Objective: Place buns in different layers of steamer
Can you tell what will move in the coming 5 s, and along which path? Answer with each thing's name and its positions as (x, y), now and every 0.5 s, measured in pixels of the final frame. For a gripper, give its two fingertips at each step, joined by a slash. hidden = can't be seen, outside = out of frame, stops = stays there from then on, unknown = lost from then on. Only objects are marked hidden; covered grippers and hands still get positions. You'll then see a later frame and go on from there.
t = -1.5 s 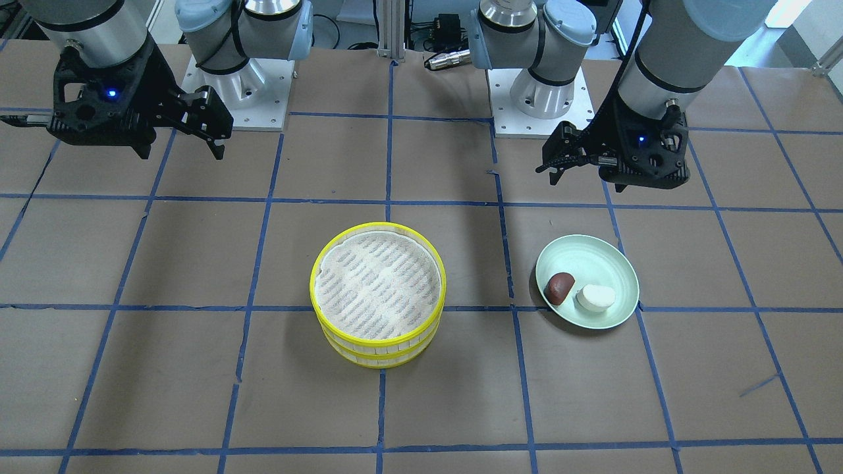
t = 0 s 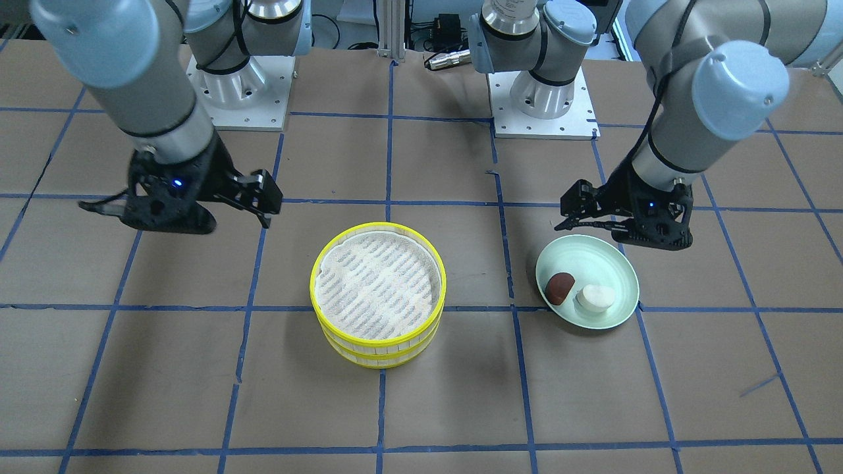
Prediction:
yellow-rimmed steamer layer: (378, 287) (378, 287) (378, 287) (352, 283) (303, 276) (254, 269) (214, 259) (176, 248) (172, 246) (178, 245) (221, 259)
white bun: (595, 298) hidden hidden hidden hidden hidden hidden (370, 307) (378, 305) (391, 314) hidden
robot's left gripper: (625, 237)/(572, 230) (623, 281)/(576, 274) (625, 299)/(580, 293) (615, 298)/(580, 294) (611, 298)/(604, 297) (587, 294)/(579, 293) (450, 294)/(443, 293) (373, 302)/(365, 301) (384, 301)/(343, 297) (419, 310)/(365, 302) (487, 304)/(430, 295)
robot's right gripper: (277, 233)/(216, 229) (326, 277)/(271, 275) (338, 286)/(287, 284) (323, 290)/(311, 290) (308, 283)/(303, 283) (209, 261)/(204, 261) (108, 237)/(103, 236) (101, 232)/(96, 231) (105, 232)/(100, 231) (113, 230)/(108, 229) (144, 234)/(139, 233)

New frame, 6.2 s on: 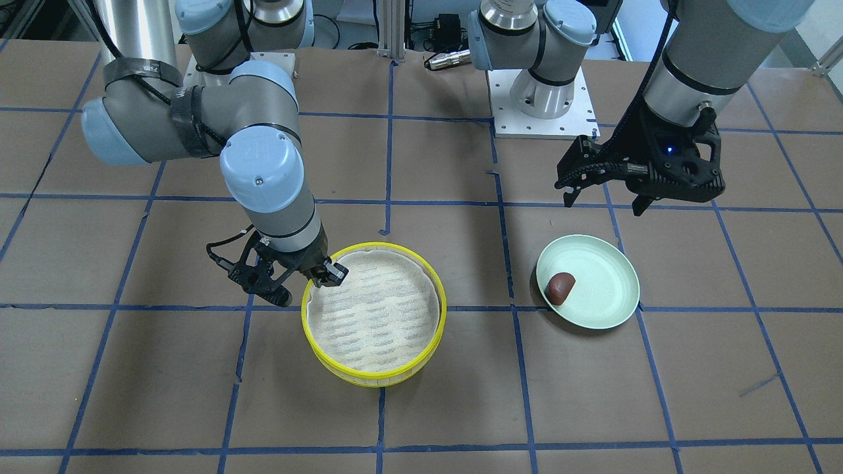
yellow-rimmed steamer layer: (374, 313) (374, 305) (374, 296) stops
robot's left gripper: (630, 212)/(568, 204) (625, 211)/(563, 203) (624, 209)/(562, 202) (626, 210)/(564, 202) (626, 210)/(565, 202) (627, 211)/(565, 202) (626, 209)/(565, 200) (622, 206)/(562, 197) (629, 220)/(571, 210) (606, 275)/(554, 265) (589, 296)/(542, 285)
robot's right gripper: (319, 282)/(315, 279) (321, 270)/(317, 267) (321, 264)/(317, 262) (320, 258)/(316, 256) (322, 259)/(316, 255) (326, 266)/(297, 250) (247, 235)/(196, 209) (206, 99)/(138, 89) (200, 127)/(127, 124) (188, 134)/(113, 130) (191, 138)/(118, 135)

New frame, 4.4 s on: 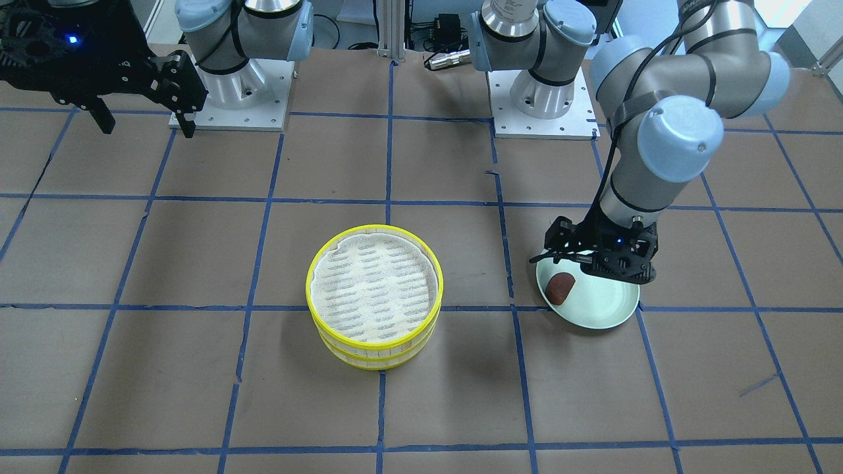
brown bun: (560, 287) hidden hidden hidden hidden (517, 285) (452, 291) (387, 298) (340, 302) (337, 301) (333, 299)
robot's left gripper: (611, 267)/(558, 257) (590, 292)/(543, 281) (580, 302)/(544, 294) (570, 303)/(564, 301) (578, 299)/(577, 298) (514, 291)/(512, 291) (399, 286)/(396, 285) (386, 292)/(354, 290) (442, 294)/(383, 282) (559, 238)/(499, 226) (576, 208)/(515, 199)
robot's right gripper: (189, 135)/(115, 130) (189, 136)/(116, 132) (192, 141)/(121, 138) (192, 140)/(121, 137) (192, 141)/(121, 137) (192, 143)/(122, 140) (191, 143)/(121, 140) (188, 141)/(117, 137) (182, 141)/(110, 135) (192, 144)/(121, 139) (226, 154)/(157, 155)

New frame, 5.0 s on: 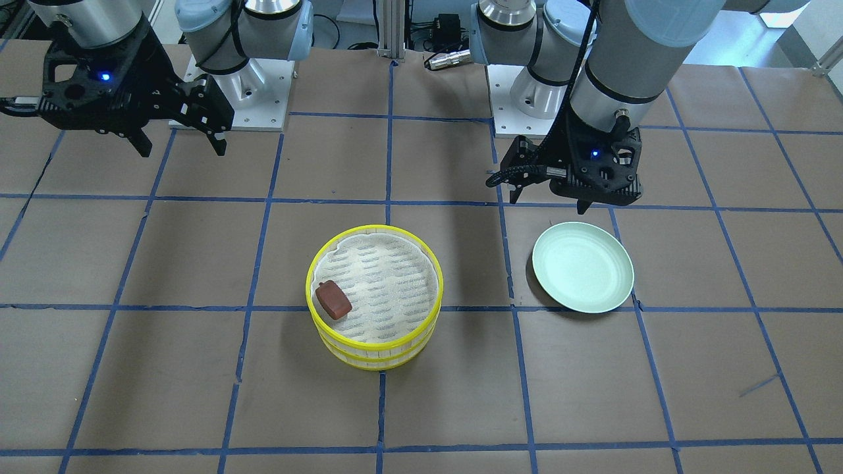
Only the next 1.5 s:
robot's left gripper: (576, 208)/(515, 199) (585, 206)/(523, 198) (606, 209)/(544, 201) (604, 208)/(542, 201)

